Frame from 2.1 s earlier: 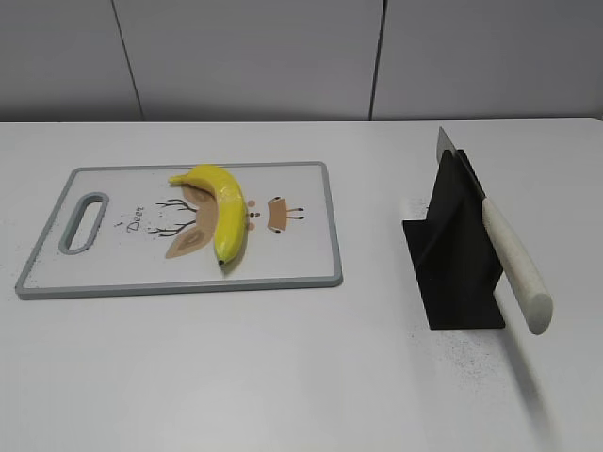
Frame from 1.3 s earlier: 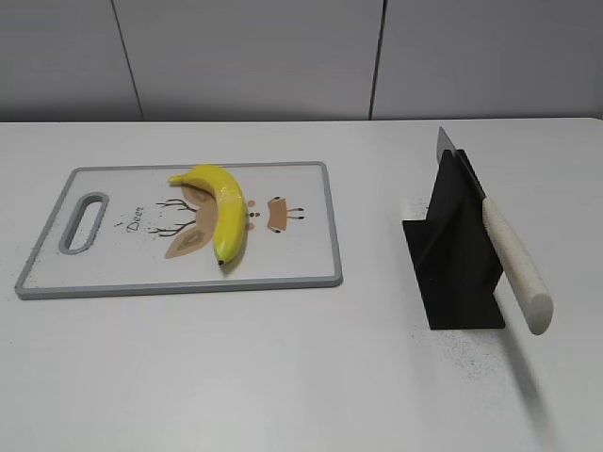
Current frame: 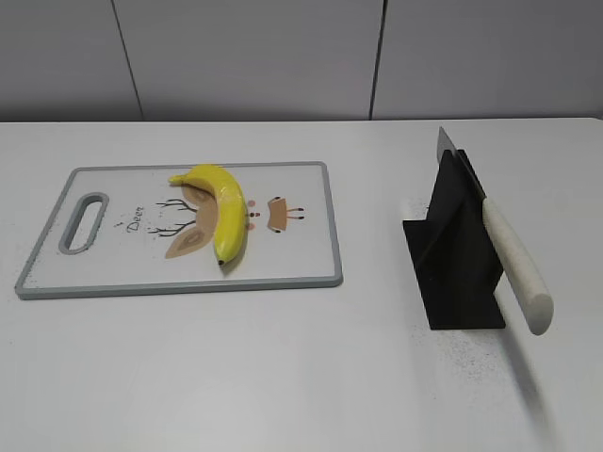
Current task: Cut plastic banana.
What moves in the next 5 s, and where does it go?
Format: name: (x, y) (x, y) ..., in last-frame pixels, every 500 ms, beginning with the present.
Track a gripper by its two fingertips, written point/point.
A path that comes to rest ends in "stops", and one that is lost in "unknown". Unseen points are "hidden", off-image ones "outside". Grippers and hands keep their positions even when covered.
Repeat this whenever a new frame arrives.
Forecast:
white-handled knife: (494, 224) (494, 224) (494, 224) (494, 224) (497, 227) (535, 163) (516, 101) (446, 55) (362, 61) (316, 83) (284, 102)
robot's left gripper: outside outside outside outside outside outside outside outside outside (67, 49)/(73, 105) (140, 87)/(141, 136)
robot's right gripper: outside outside (516, 262)/(568, 260) (486, 295)/(534, 296) (504, 298)/(524, 300) (534, 251)/(557, 254) (562, 129)/(583, 128) (513, 113)/(526, 104) (452, 98)/(454, 86) (383, 110)/(381, 99) (344, 137)/(341, 127)

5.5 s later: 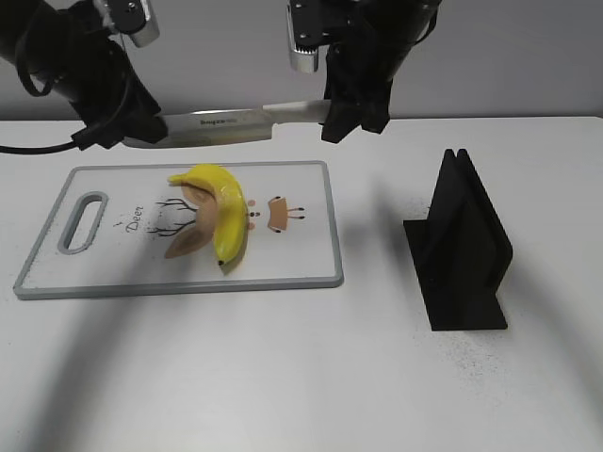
white-handled knife: (250, 122) (252, 125) (260, 177) (262, 182) (259, 155) (257, 127) (263, 98) (315, 61) (367, 25) (416, 23) (459, 83)
robot's left gripper: (154, 108)/(158, 138) (170, 138)/(170, 140) (190, 204)/(190, 205) (192, 203)/(193, 205) (181, 176)/(181, 176) (173, 99)/(179, 140) (125, 22)/(161, 69) outside/(35, 44) outside outside outside
robot's right gripper: (331, 135)/(329, 125) (331, 131)/(330, 121) (335, 194)/(333, 185) (335, 194)/(333, 185) (328, 157)/(326, 148) (327, 118)/(325, 108) (332, 113)/(334, 104) (361, 55)/(371, 49) (384, 12)/(399, 10) (443, 40)/(461, 38) (510, 91)/(530, 90)

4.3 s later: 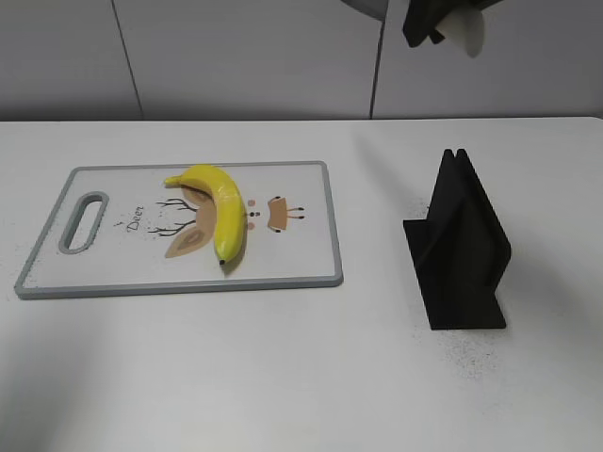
white-handled knife: (400, 2) (444, 61) (487, 121) (531, 180) (528, 179) (524, 175) (517, 179) (507, 194) (497, 209) (491, 219) (491, 219)
robot's right gripper: (416, 30)/(432, 28) (486, 64)/(505, 63) (546, 154)/(568, 153) (548, 227)/(569, 228) (535, 218)/(556, 220) (527, 213)/(548, 215) (524, 222)/(544, 223) (516, 224)/(536, 226) (503, 253)/(522, 254) (480, 259)/(549, 263) (503, 200)/(581, 193)

